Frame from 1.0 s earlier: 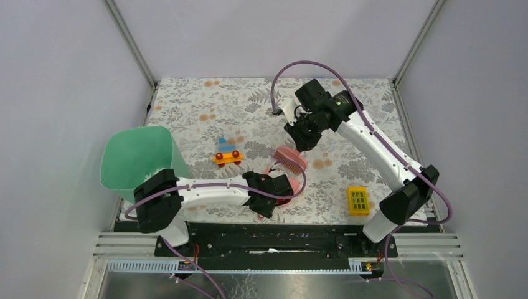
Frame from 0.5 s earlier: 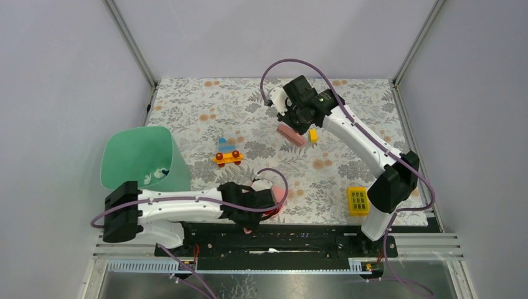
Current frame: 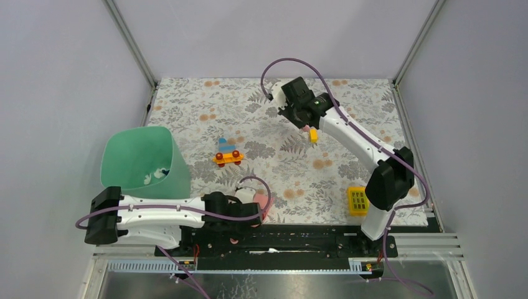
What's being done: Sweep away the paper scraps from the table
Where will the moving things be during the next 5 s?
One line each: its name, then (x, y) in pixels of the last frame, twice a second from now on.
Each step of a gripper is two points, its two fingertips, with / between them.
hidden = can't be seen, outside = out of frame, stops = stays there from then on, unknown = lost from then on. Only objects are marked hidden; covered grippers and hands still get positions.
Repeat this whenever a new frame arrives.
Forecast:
pink dustpan: (253, 209) (251, 169) (241, 135) (196, 119) (171, 121) (164, 126) (174, 123) (238, 116) (274, 153) (287, 177) (291, 171)
pink hand brush: (303, 123) (296, 158) (288, 187) (285, 191) (285, 192) (285, 192) (289, 185) (310, 165) hidden hidden hidden
red paper scrap: hidden hidden (251, 144) (206, 127) hidden hidden hidden hidden hidden hidden hidden
green paper scrap: hidden hidden (239, 147) (195, 138) hidden hidden hidden hidden hidden hidden hidden
robot's left gripper: (235, 234)/(241, 235) (246, 206)/(252, 207) (244, 169)/(251, 169) (213, 151)/(219, 149) (183, 155)/(183, 151) (190, 159)/(188, 154) (192, 147)/(192, 143) (251, 152)/(256, 151) (266, 190)/(272, 192) (267, 193)/(272, 195) (275, 188)/(282, 190)
robot's right gripper: (299, 119)/(300, 118) (317, 157)/(318, 156) (302, 180)/(303, 179) (301, 181)/(302, 180) (301, 182)/(302, 181) (301, 182)/(302, 181) (303, 181)/(304, 180) (323, 162)/(324, 161) (352, 153)/(353, 151) (358, 160)/(359, 158) (338, 181)/(342, 170)

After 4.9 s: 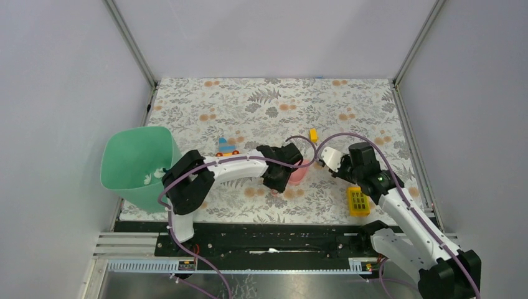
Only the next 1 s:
robot's left gripper: (274, 189)/(280, 191) (276, 187)/(283, 190) (261, 160)/(283, 171)
robot's right gripper: (344, 169)/(346, 165) (329, 192)/(336, 177) (317, 169)/(333, 154)

